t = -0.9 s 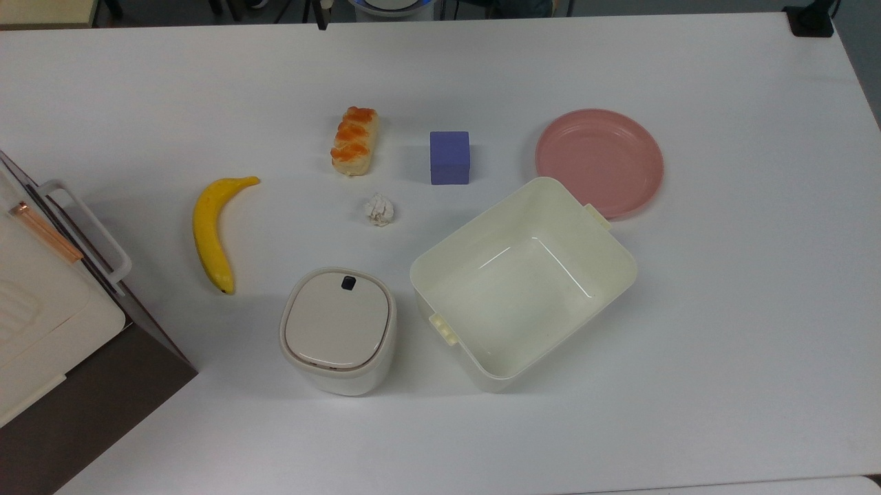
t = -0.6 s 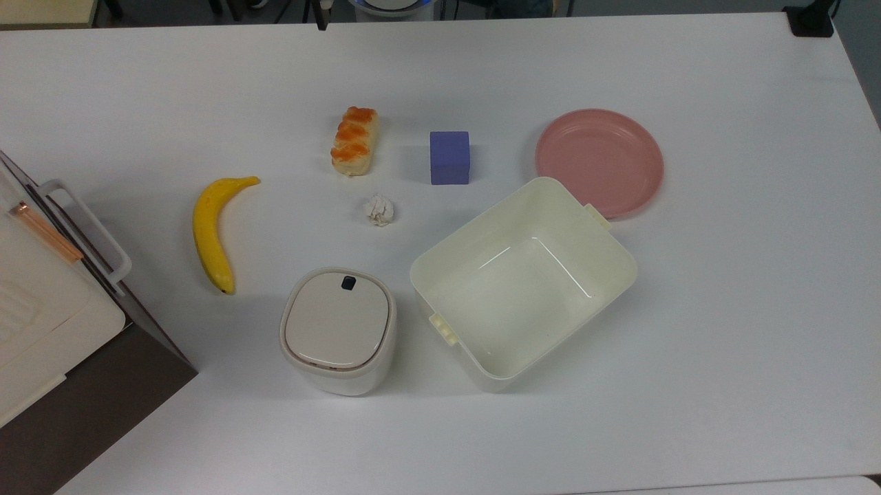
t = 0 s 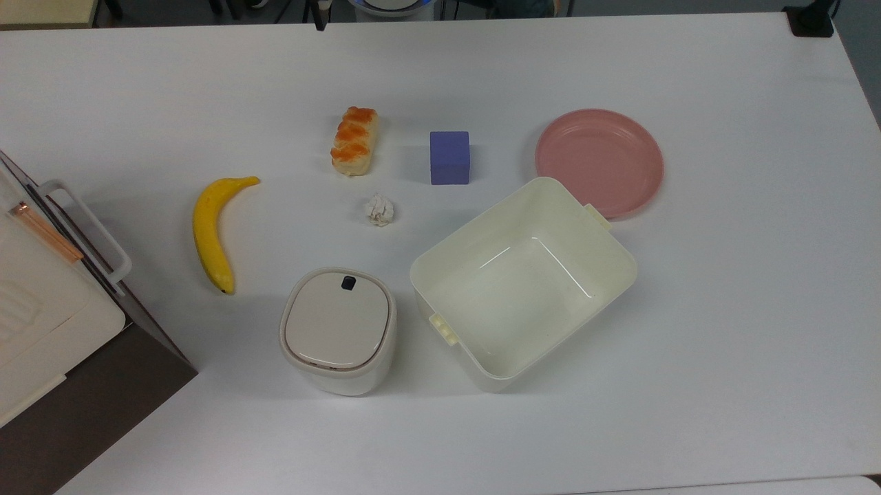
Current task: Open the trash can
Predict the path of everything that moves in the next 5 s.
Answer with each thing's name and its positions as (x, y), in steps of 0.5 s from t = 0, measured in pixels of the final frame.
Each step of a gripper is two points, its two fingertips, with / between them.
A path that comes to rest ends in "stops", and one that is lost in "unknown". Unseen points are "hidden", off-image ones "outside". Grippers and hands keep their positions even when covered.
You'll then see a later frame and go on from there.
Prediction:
gripper: (242, 20)/(318, 28) (241, 18)/(315, 29) (233, 15)/(308, 28) (227, 14)/(303, 29) (229, 16)/(306, 32) (228, 18)/(306, 30) (275, 57)/(305, 61) (326, 161)/(326, 161) (324, 235)/(325, 235) (336, 284)/(336, 284) (340, 295)/(340, 295)

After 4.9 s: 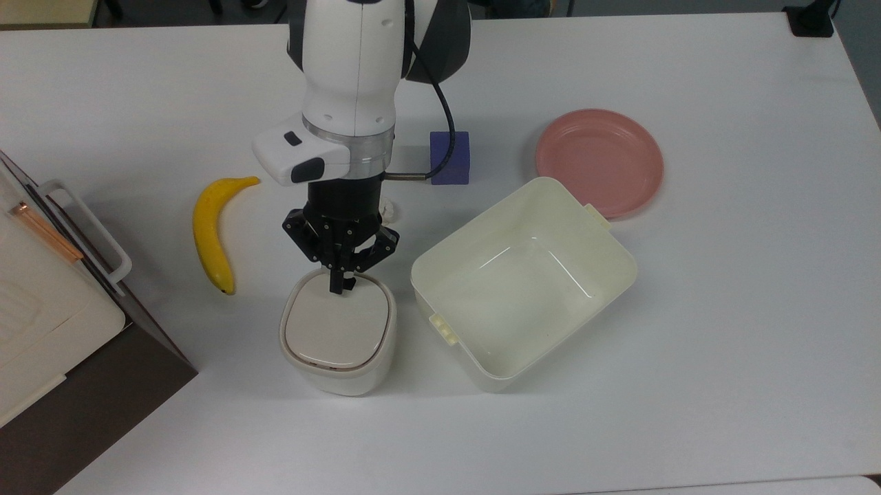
gripper: (339, 292)/(339, 292) (356, 308)/(356, 308) (337, 309)/(337, 309) (283, 233)/(284, 233) (269, 58)/(270, 58) (307, 31)/(308, 31) (315, 32)/(315, 32) (285, 21)/(341, 17) (268, 13)/(349, 8) stops

